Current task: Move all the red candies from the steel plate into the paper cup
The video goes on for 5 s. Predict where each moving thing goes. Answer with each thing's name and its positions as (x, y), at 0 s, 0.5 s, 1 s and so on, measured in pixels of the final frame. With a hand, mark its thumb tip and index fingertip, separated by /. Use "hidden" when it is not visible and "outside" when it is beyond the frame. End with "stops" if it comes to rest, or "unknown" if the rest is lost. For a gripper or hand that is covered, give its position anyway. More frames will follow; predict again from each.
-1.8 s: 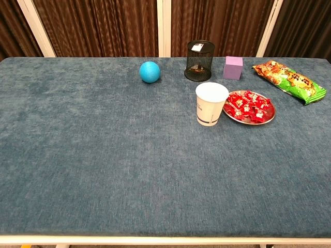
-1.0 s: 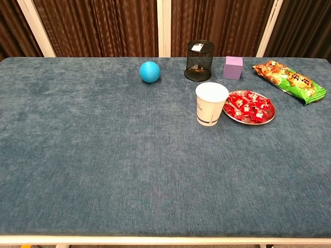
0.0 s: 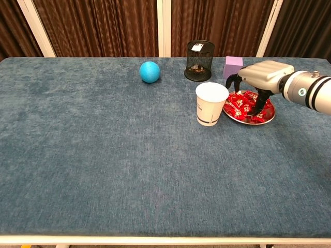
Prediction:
round steel plate: (249, 107) (250, 107) (256, 112) (258, 114) stops
red wrapped candy: (237, 101) (238, 101) (239, 94) (236, 71) (224, 69) hidden hidden hidden hidden hidden hidden
red wrapped candy: (248, 109) (247, 105) (250, 110) (252, 112) (252, 112) (252, 112) (252, 112) (252, 112) (252, 112) (260, 113) (256, 85)
red wrapped candy: (253, 104) (254, 104) (259, 108) (261, 109) stops
red wrapped candy: (237, 113) (239, 114) (242, 117) (244, 119) stops
red wrapped candy: (251, 97) (250, 96) (258, 101) stops
red wrapped candy: (259, 116) (261, 114) (261, 118) (261, 120) (261, 120) (261, 120) (261, 120) (261, 120) (259, 119) (271, 122) (271, 122)
red wrapped candy: (264, 104) (265, 103) (270, 107) (272, 109) stops
five-fingered robot hand: (248, 114)/(237, 92) (249, 114)/(233, 95) (245, 103)/(234, 94) (238, 80)/(230, 72) (225, 78)/(217, 69) (218, 84)/(208, 74) (256, 97)/(242, 78) (274, 115)/(260, 92) (263, 123)/(249, 102) (260, 120)/(251, 113) (257, 92)/(249, 86)

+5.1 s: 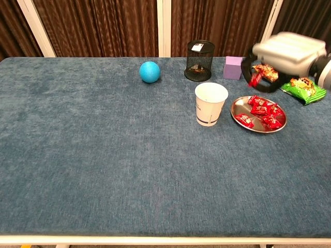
red wrapped candy: (255, 79) (213, 104) stops
red wrapped candy: (260, 110) (260, 110) (260, 110) (260, 110) (261, 110) (261, 111) (260, 111) (258, 112) (257, 111) (254, 99) (229, 77)
red wrapped candy: (257, 102) (257, 102) (257, 102) (257, 102) (257, 103) (259, 104) (260, 106) stops
red wrapped candy: (271, 122) (271, 122) (271, 122) (271, 122) (271, 122) (267, 123) (266, 123) (264, 124) stops
five-fingered robot hand: (256, 87)/(248, 81) (223, 80)/(215, 75) (256, 84)/(239, 64) (279, 108)/(261, 89) (279, 115)/(258, 99) (268, 116)/(254, 103) (266, 115)/(257, 105) (264, 116)/(256, 107) (262, 114)/(255, 106) (260, 100)/(252, 93) (236, 79)/(227, 70)

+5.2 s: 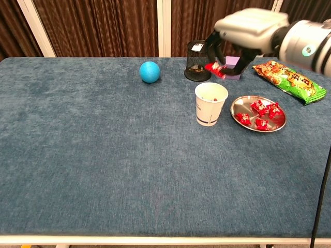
red wrapped candy: (215, 70) (209, 86) hidden hidden hidden hidden hidden hidden hidden hidden hidden
red wrapped candy: (244, 119) (244, 119) (244, 119) (244, 119) (244, 119) (243, 118) (245, 119) (252, 113) (244, 91) (223, 78) (205, 98)
five-fingered robot hand: (221, 71)/(213, 62) (216, 86)/(204, 76) (243, 96)/(227, 74) (272, 109)/(252, 86) (267, 125)/(244, 107) (260, 127)/(238, 111) (256, 125)/(239, 113) (256, 115)/(247, 106) (249, 95)/(239, 86) (230, 78)/(219, 69) (230, 89)/(215, 73)

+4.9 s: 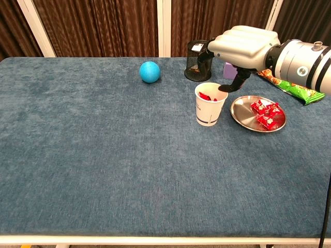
red wrapped candy: (260, 108) (260, 108) (260, 108) (259, 105) (252, 93) (223, 81) (212, 91) (213, 96) stops
red wrapped candy: (266, 121) (266, 121) (266, 121) (266, 121) (265, 121) (265, 121) (265, 121) (265, 121) (265, 121) (264, 121) (254, 100)
five-fingered robot hand: (219, 88)/(203, 74) (273, 90)/(260, 69) (273, 110)/(256, 96) (273, 110)/(253, 99) (262, 99)/(247, 90) (226, 86)/(217, 78) (227, 91)/(208, 71) (267, 101)/(248, 81) (275, 121)/(259, 107) (270, 126)/(258, 114) (259, 104)/(251, 95)

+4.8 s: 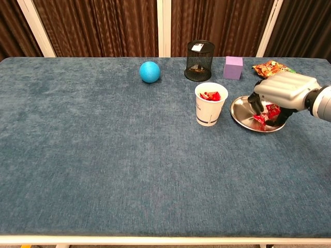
red wrapped candy: (261, 119) (243, 72) (217, 90) (207, 97) stops
red wrapped candy: (274, 110) (274, 110) (274, 110) (274, 110) (274, 110) (273, 110) (273, 109) (271, 108) (263, 91) (232, 78) (212, 86)
five-fingered robot hand: (266, 122)/(258, 114) (249, 78)/(240, 66) (226, 85)/(214, 72) (246, 86)/(232, 68) (277, 101)/(265, 83) (278, 114)/(268, 100) (277, 117)/(263, 106) (272, 113)/(263, 106) (263, 95)/(257, 89) (232, 81)/(227, 75) (216, 83)/(206, 74)

